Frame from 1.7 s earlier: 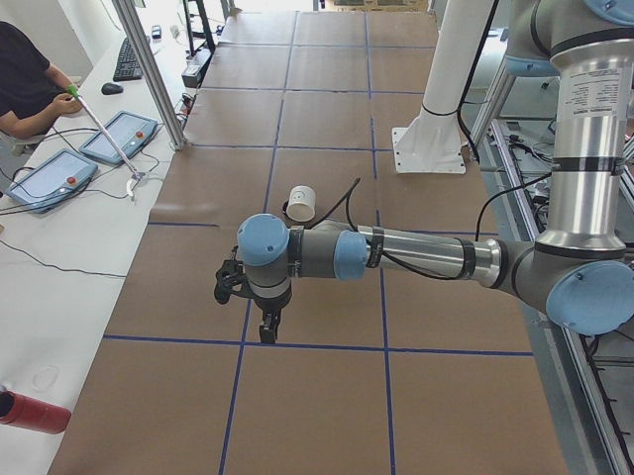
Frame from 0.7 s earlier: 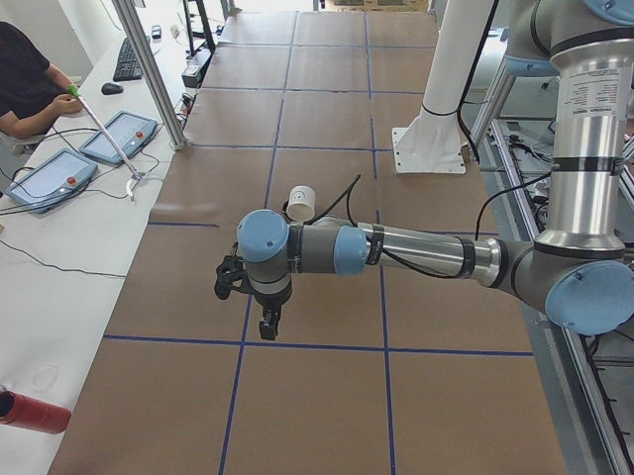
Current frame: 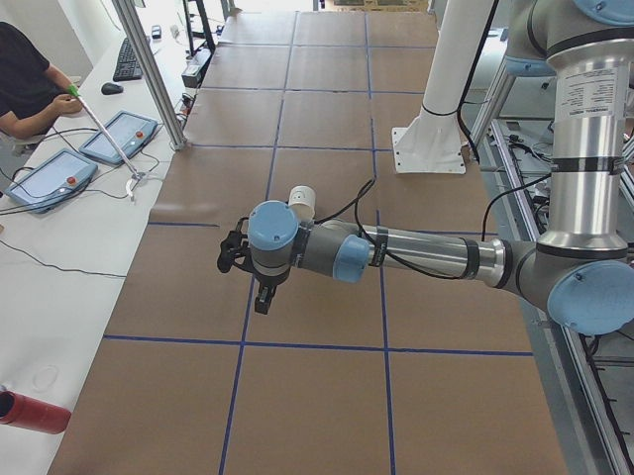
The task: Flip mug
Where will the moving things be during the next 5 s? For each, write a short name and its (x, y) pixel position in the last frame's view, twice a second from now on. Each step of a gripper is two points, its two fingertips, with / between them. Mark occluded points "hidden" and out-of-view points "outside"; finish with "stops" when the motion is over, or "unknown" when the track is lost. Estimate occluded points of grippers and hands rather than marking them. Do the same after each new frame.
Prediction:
white mug with black handle: (300, 204) (300, 204) (300, 204) (300, 204) (300, 204) (300, 204) (300, 204) (300, 202) (301, 200) (301, 197) (298, 182)
robot's left gripper: (266, 304)/(277, 270) (274, 268)/(277, 238) (291, 239)/(286, 211) (294, 224)/(290, 197) (292, 215)/(289, 188) (296, 214)/(290, 189) (296, 212)/(292, 188) (300, 208)/(297, 184) (301, 205)/(299, 184) (299, 196)/(299, 188) (300, 187)/(300, 184)

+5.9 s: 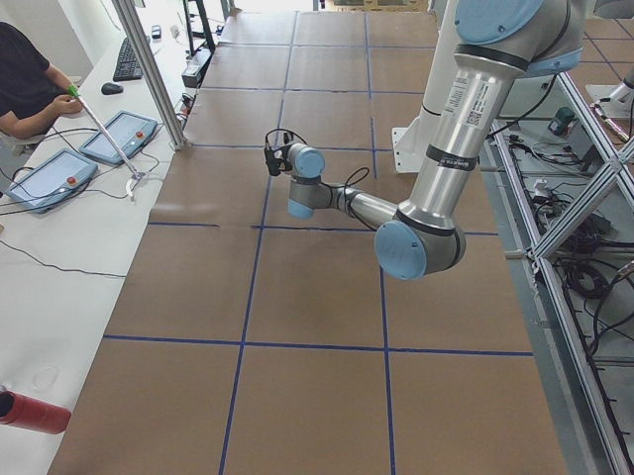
white mug with black handle: (291, 152) (291, 140) (293, 131) (300, 134) (307, 137) stops
robot's left gripper: (288, 150)/(287, 148) (278, 134)/(277, 133) (290, 126)/(289, 125) (297, 132)/(296, 131) (303, 133)/(303, 132) (306, 135)/(306, 134) (306, 136)/(306, 135) (308, 139)/(303, 133) (312, 127)/(303, 114) (300, 120)/(295, 103) (263, 137)/(266, 118)

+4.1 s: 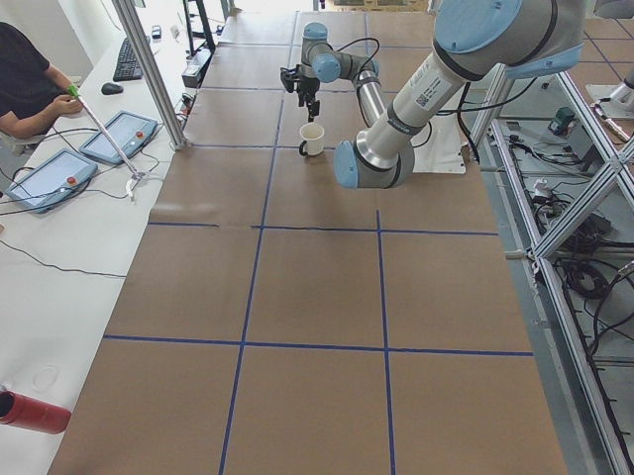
robot's left gripper: (310, 122)/(302, 108) (292, 121)/(288, 104) (252, 151)/(257, 131) (229, 227)/(245, 203) (257, 329)/(277, 296) (276, 374)/(293, 334) (282, 368)/(287, 326) (267, 339)/(273, 300) (277, 345)/(282, 307) (283, 354)/(287, 316) (270, 349)/(276, 311)

